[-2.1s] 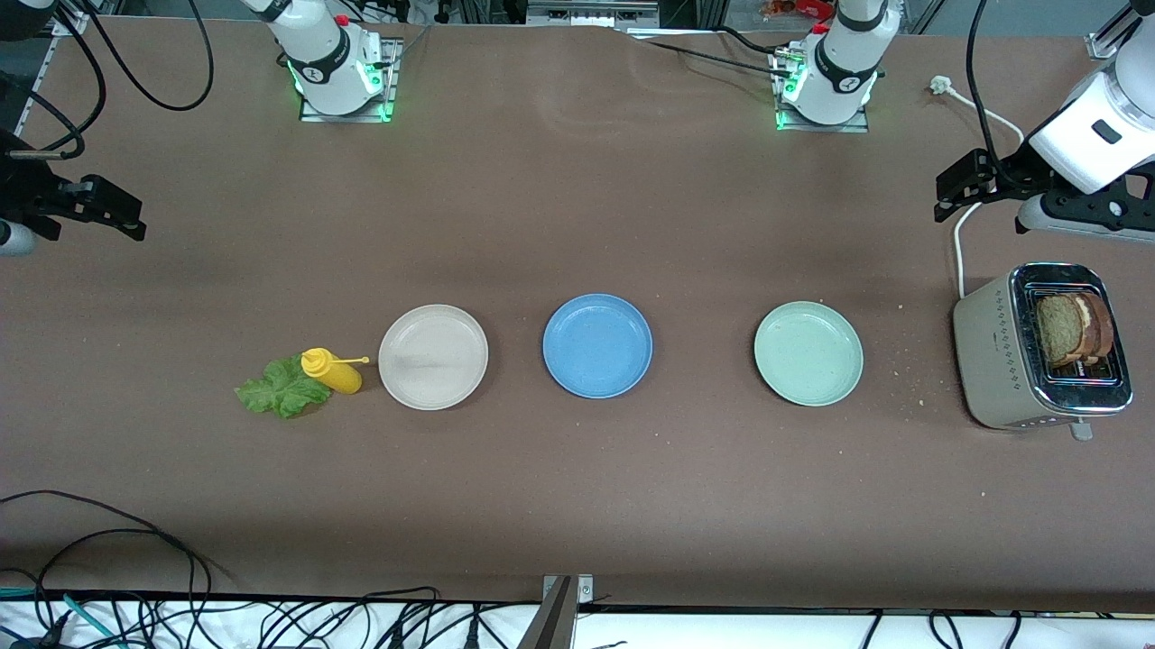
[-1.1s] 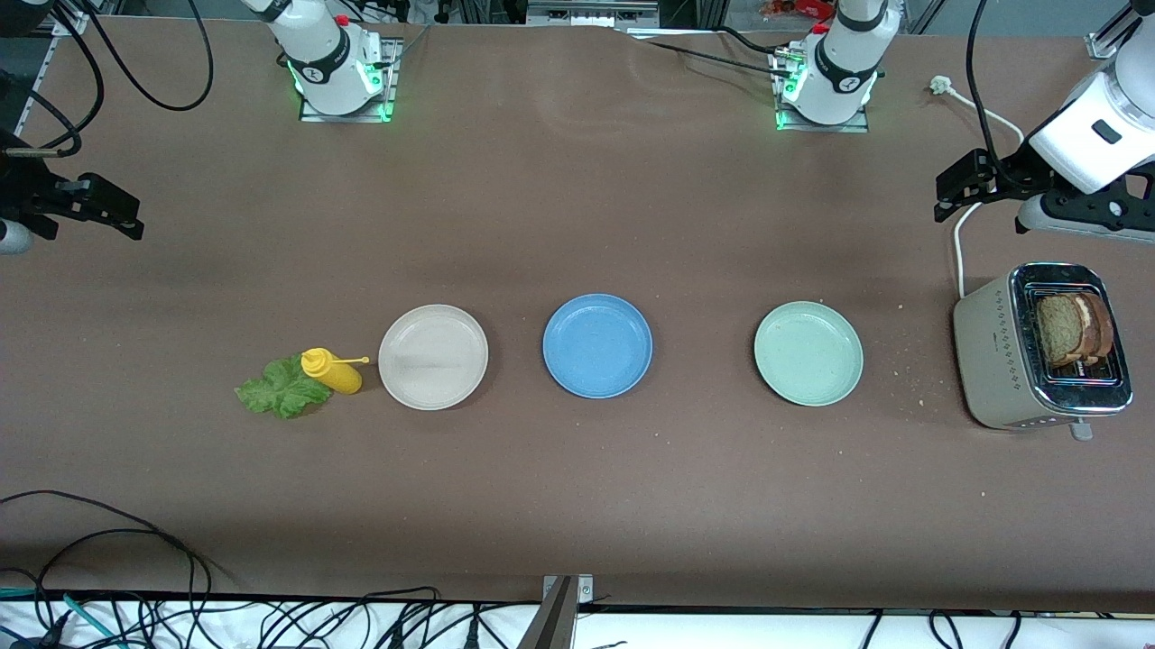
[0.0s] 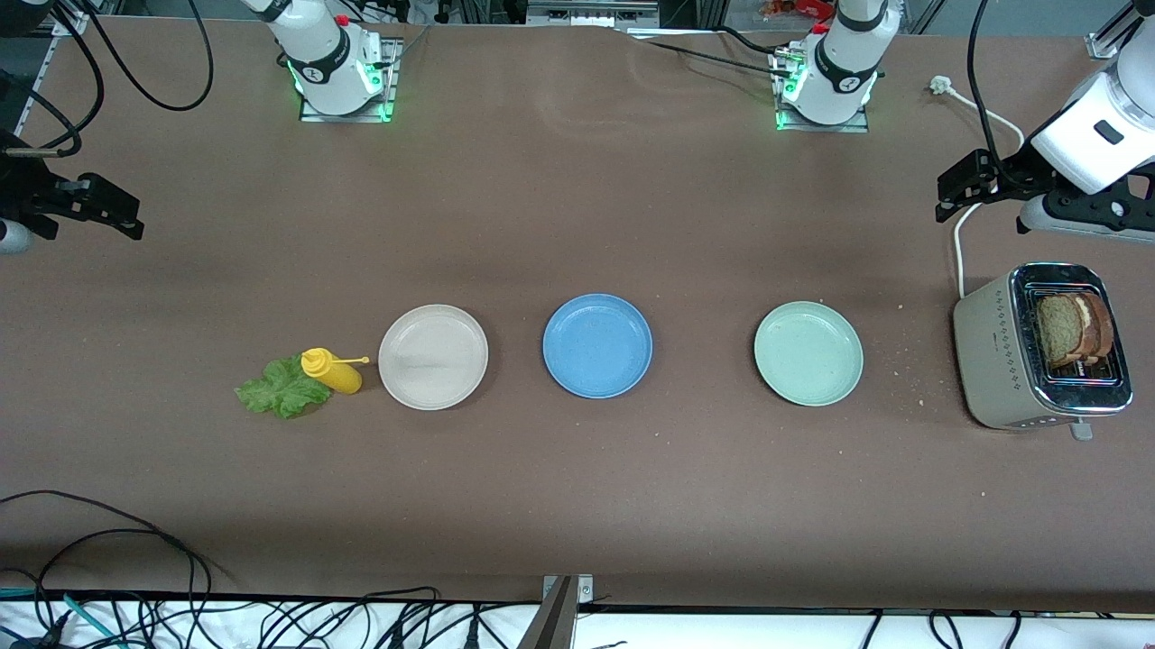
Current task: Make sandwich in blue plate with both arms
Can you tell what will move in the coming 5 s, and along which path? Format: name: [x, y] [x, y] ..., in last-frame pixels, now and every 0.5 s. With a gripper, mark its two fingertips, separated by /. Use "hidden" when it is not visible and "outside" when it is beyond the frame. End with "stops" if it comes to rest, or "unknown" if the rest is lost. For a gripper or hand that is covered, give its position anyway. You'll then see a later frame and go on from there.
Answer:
robot's left gripper: [941, 215]/[1015, 226] [941, 215]/[1016, 226] [941, 215]/[1016, 226] [941, 215]/[1016, 226] [942, 215]/[1016, 226] [942, 215]/[1016, 226] [942, 215]/[1016, 226] [942, 217]/[1016, 227] [1011, 249]/[1081, 254] [1082, 312]/[1148, 320] [1054, 332]/[1113, 339]

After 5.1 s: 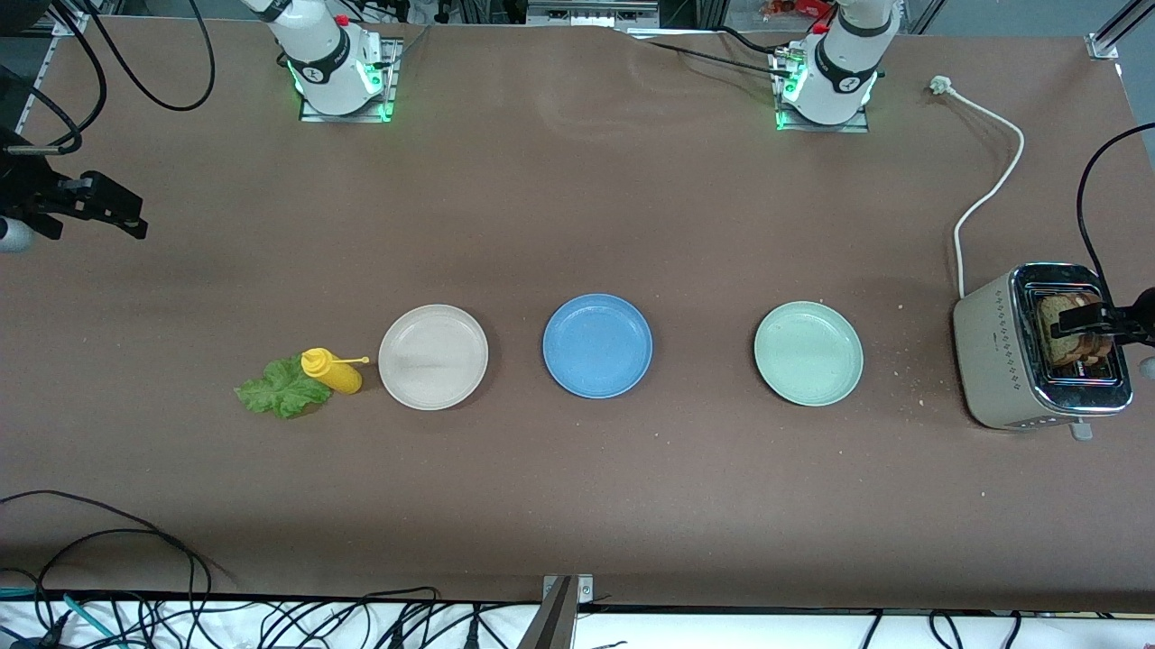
brown bread slice: [1050, 332] [1050, 332] [1050, 332] [1050, 332] [1051, 331] [1067, 324] [1073, 312] [981, 314] [842, 325] [704, 335] [594, 346]
robot's left gripper: [1054, 332]/[1114, 339] [1044, 329]/[1101, 335] [1037, 325]/[1092, 329] [1031, 319]/[1079, 322] [1053, 317]/[1066, 318] [1070, 316]/[1077, 316] [1115, 284]/[1122, 285] [991, 285]/[998, 288] [774, 277]/[780, 280] [645, 310]/[649, 312] [614, 336]/[617, 338]

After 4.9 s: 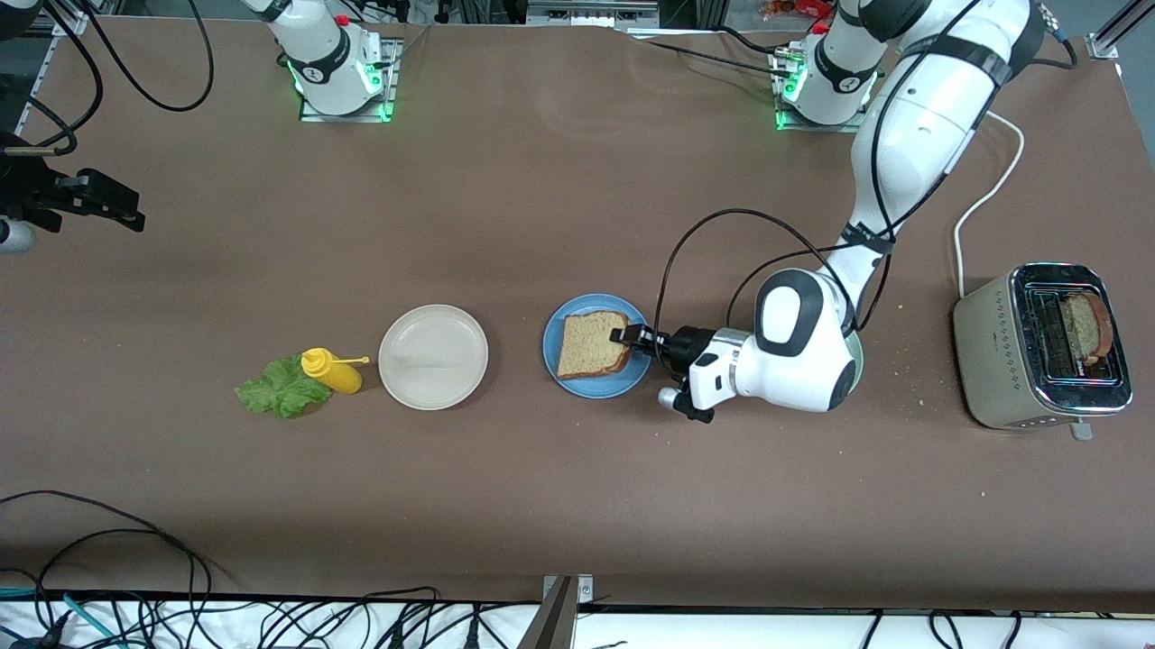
brown bread slice: [592, 344] [601, 351] [609, 356] stops
green lettuce leaf: [283, 388] [283, 388] [283, 388] [283, 388] [283, 388] [283, 388] [286, 385] [275, 370] [264, 356] [262, 328] [292, 301]
robot's left gripper: [612, 332]/[615, 334] [611, 337]/[622, 343] [634, 343]/[658, 359] [681, 353]/[711, 379] [767, 339]/[811, 368] [867, 306]/[928, 333] [911, 267]/[979, 293] [938, 242]/[1008, 262] [941, 219]/[1008, 236] [943, 213]/[1014, 231] [946, 214]/[1017, 231]
robot's right gripper: [60, 224]/[137, 224] [66, 232]/[142, 232] [91, 250]/[162, 249] [158, 324]/[218, 321] [191, 371]/[245, 361] [230, 402]/[278, 393] [250, 401]/[296, 393] [263, 400]/[280, 394] [247, 378]/[250, 377] [213, 324]/[216, 323] [262, 315]/[265, 314]

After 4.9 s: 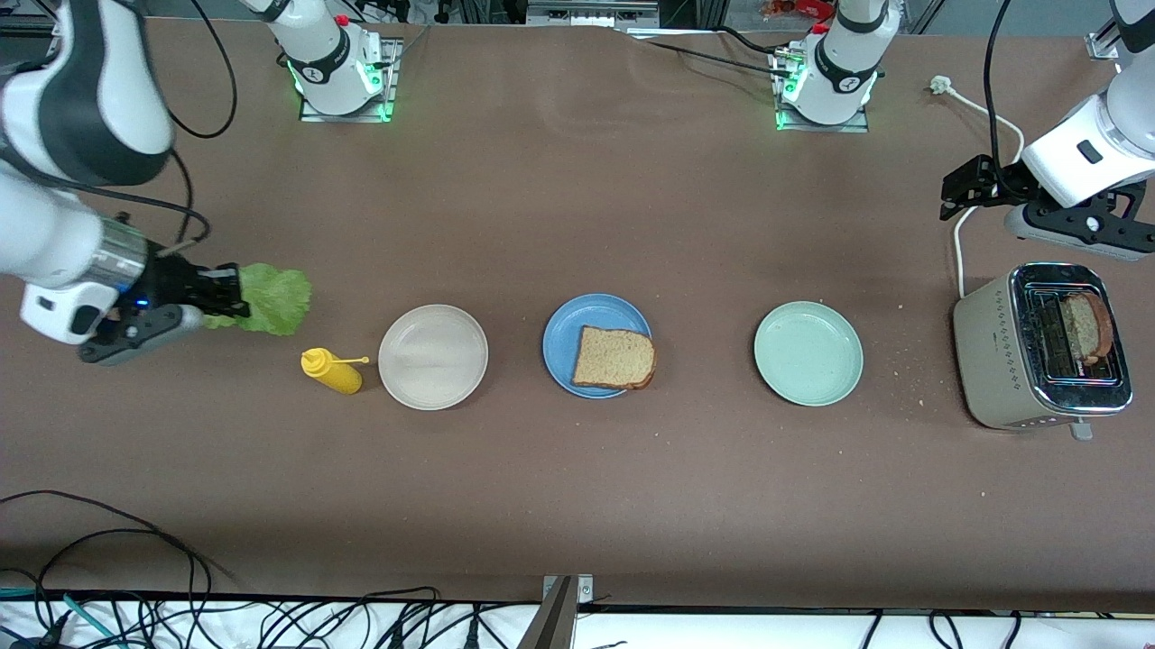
green lettuce leaf: [265, 299] [405, 309] [519, 331] [603, 335] [628, 339] [623, 346] stops
robot's right gripper: [239, 313]/[242, 312] [384, 323]/[388, 322] [500, 340]/[504, 340] [591, 335]/[593, 336] [613, 340]/[615, 341] [605, 346]/[608, 347] [597, 350]/[630, 359] [553, 355]/[605, 360] [429, 374]/[486, 362] [327, 375]/[379, 347] [233, 370]/[277, 330]

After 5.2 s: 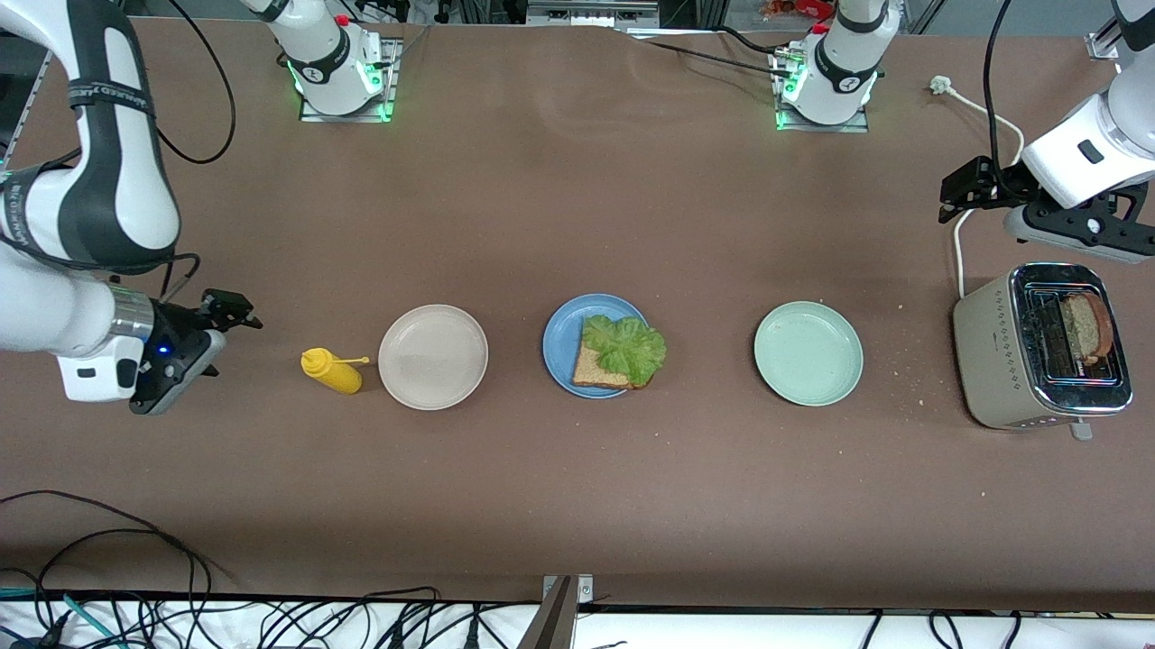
yellow mustard bottle: [332, 370] [332, 370] [332, 370] [332, 370] [332, 370] [332, 370] [332, 370] [332, 377] [321, 388] [369, 374] [451, 351]
robot's right gripper: [212, 368]/[254, 325] [242, 373]/[262, 323] [260, 377]/[264, 326] [288, 378]/[286, 329] [323, 383]/[320, 335] [333, 393]/[331, 345] [344, 397]/[344, 355] [350, 388]/[350, 373] [333, 396]/[333, 382] [355, 376]/[356, 363] [434, 343]/[438, 331]

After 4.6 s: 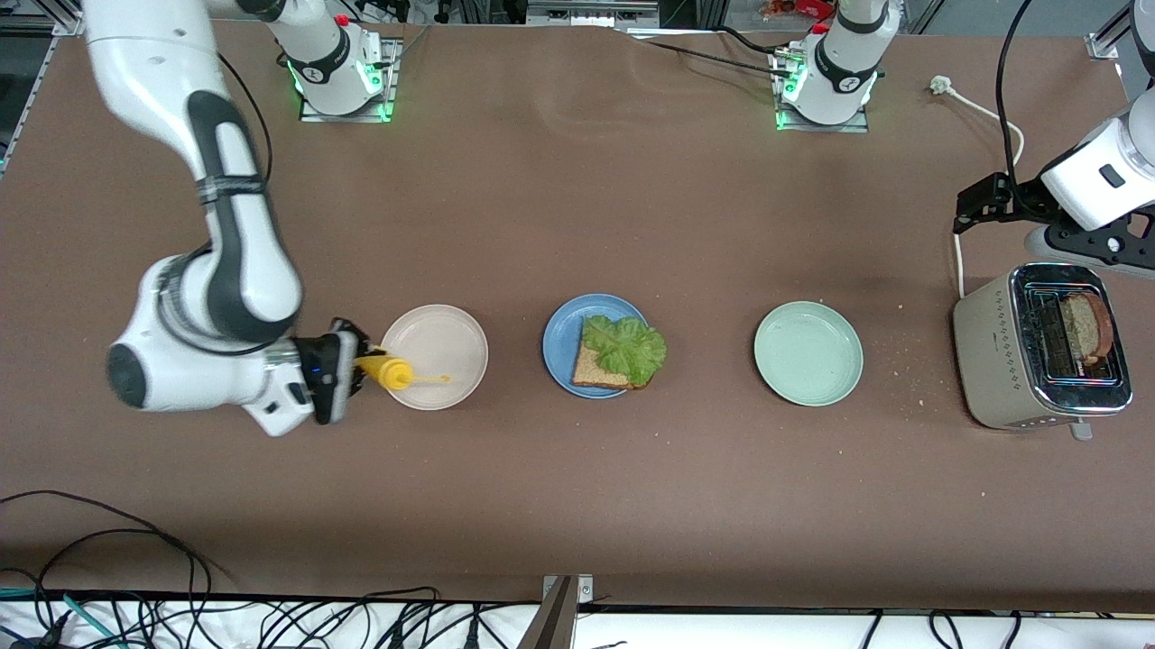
yellow mustard bottle: [384, 370] [474, 345] [520, 310] [504, 298] [506, 301] [511, 306] [515, 308] [510, 313] [498, 323] [465, 335] [427, 348]
robot's left gripper: [959, 227]/[1029, 242] [959, 227]/[1029, 242] [959, 227]/[1029, 242] [959, 227]/[1029, 243] [959, 227]/[1029, 243] [959, 227]/[1029, 243] [959, 227]/[1029, 243] [959, 227]/[1029, 243] [969, 230]/[1039, 244] [974, 235]/[1043, 248] [1024, 278]/[1092, 284]
robot's right gripper: [376, 367]/[378, 354] [443, 337]/[447, 326] [487, 305]/[492, 294] [475, 296]/[480, 286] [467, 297]/[471, 287] [479, 307]/[482, 297] [481, 310]/[484, 300] [481, 310]/[484, 301] [468, 319]/[472, 309] [424, 329]/[430, 317] [390, 340]/[394, 328]

